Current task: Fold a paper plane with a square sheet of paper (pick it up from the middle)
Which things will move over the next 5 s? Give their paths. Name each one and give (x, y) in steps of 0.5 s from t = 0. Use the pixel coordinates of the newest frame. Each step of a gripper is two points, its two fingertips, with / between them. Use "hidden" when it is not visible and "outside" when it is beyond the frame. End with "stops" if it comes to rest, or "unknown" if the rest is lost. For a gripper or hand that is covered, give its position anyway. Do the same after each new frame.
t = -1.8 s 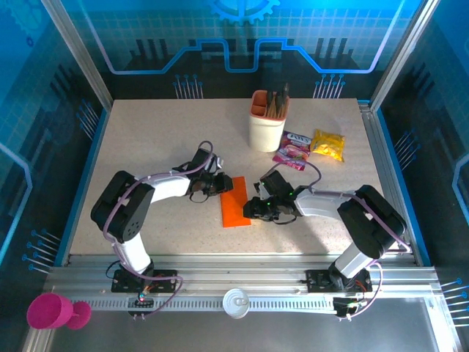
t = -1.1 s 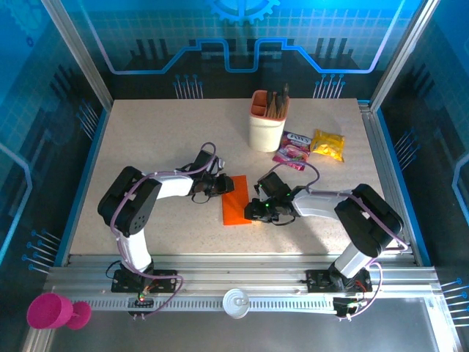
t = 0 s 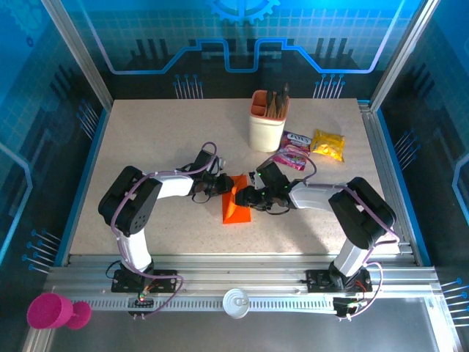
robot's left gripper: (229, 189)/(233, 188) (230, 189)/(233, 188) (229, 188)/(233, 187) (222, 183)/(234, 182) (227, 211)/(241, 218) (230, 214)/(245, 225) (240, 213)/(243, 216) (244, 215)/(244, 215) (248, 220)/(248, 220) (246, 216)/(246, 216) (239, 212)/(239, 212)
robot's right gripper: (236, 203)/(245, 205) (232, 194)/(241, 197) (236, 197)/(243, 200) (241, 202)/(242, 202) (241, 201)/(241, 201) (241, 201)/(241, 201) (240, 202)/(241, 202) (241, 198)/(247, 201) (240, 177)/(242, 178) (238, 194)/(238, 194) (238, 196)/(238, 196)

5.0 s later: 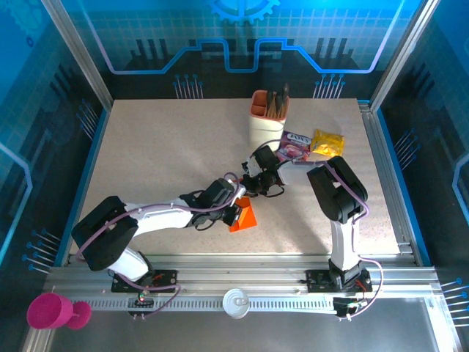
robot's left gripper: (239, 212)/(239, 212) (232, 210)/(232, 210) stops
robot's right gripper: (238, 196)/(238, 196) (238, 196)/(238, 196) (238, 196)/(238, 196) (238, 195)/(238, 195) (238, 195)/(238, 196) (238, 195)/(238, 195) (238, 196)/(238, 196) (238, 195)/(238, 195) (242, 184)/(243, 184) (240, 211)/(240, 211) (238, 208)/(238, 208)

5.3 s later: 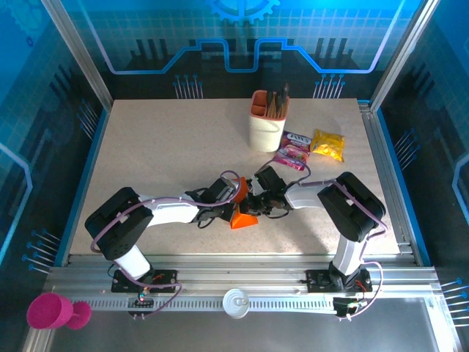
robot's left gripper: (230, 208)/(230, 208) (226, 204)/(234, 207) (237, 211)/(237, 211) (240, 221)/(240, 221) (237, 222)/(237, 222) (237, 222)/(237, 222) (238, 222)/(238, 222) (238, 221)/(238, 221) (238, 222)/(238, 222) (235, 224)/(235, 224) (227, 232)/(227, 232)
robot's right gripper: (240, 212)/(240, 212) (240, 212)/(240, 212) (240, 212)/(240, 212) (240, 212)/(240, 212) (240, 212)/(240, 212) (242, 208)/(242, 208) (252, 196)/(252, 196) (245, 201)/(245, 201) (239, 212)/(239, 212) stops

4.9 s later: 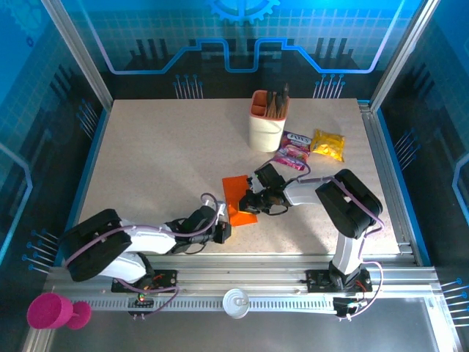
robot's left gripper: (230, 230)/(230, 230) (214, 222)/(214, 222) (235, 218)/(235, 218) (236, 218)/(236, 218) (235, 219)/(236, 219) (236, 220)/(236, 220) (235, 223)/(235, 223) (233, 224)/(233, 224) (241, 218)/(241, 218) (236, 216)/(236, 216) (236, 202)/(236, 202)
robot's right gripper: (240, 210)/(240, 211) (240, 210)/(240, 210) (239, 209)/(239, 209) (239, 209)/(239, 209) (241, 204)/(241, 204) (256, 189)/(256, 189) (247, 199)/(247, 199) (244, 202)/(244, 202) stops

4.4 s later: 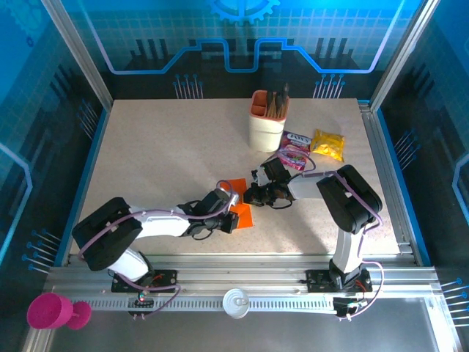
robot's left gripper: (236, 220)/(236, 220) (236, 201)/(236, 201) (232, 205)/(232, 205) stops
robot's right gripper: (244, 203)/(244, 203) (244, 203)/(244, 203) (243, 202)/(244, 202) (247, 207)/(252, 208) (244, 217)/(252, 219) (247, 219)/(256, 220) (246, 219)/(253, 220) (245, 218)/(253, 219) (234, 213)/(242, 214) (233, 208)/(241, 210) (237, 201)/(244, 204)

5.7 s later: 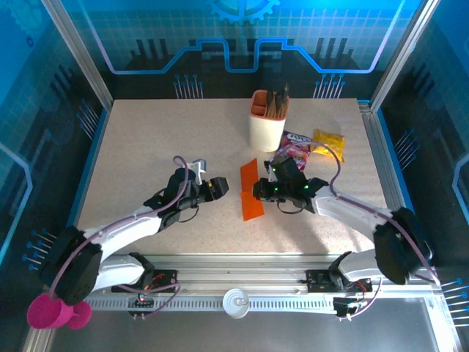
orange folded paper: (251, 190) (278, 184) (273, 198) (263, 202) (263, 202) (260, 202) (256, 203) (252, 203) (248, 203) (246, 203) (243, 203)
robot's left gripper: (215, 186)/(227, 183) (192, 190)/(210, 185) (185, 196)/(203, 189) (185, 183)/(206, 175) (183, 169)/(209, 164) (193, 179)/(217, 174) (199, 189)/(221, 181) (208, 193)/(230, 187) (211, 196)/(233, 189) (217, 198)/(237, 188) (212, 201)/(234, 191)
robot's right gripper: (254, 191)/(254, 191) (294, 181)/(294, 181) (255, 206)/(261, 203) (246, 200)/(255, 200) (272, 204)/(272, 204) (274, 211)/(274, 211) (252, 206)/(252, 207) (259, 211)/(259, 211) (258, 219)/(258, 219) (248, 207)/(248, 207) (249, 199)/(250, 199)

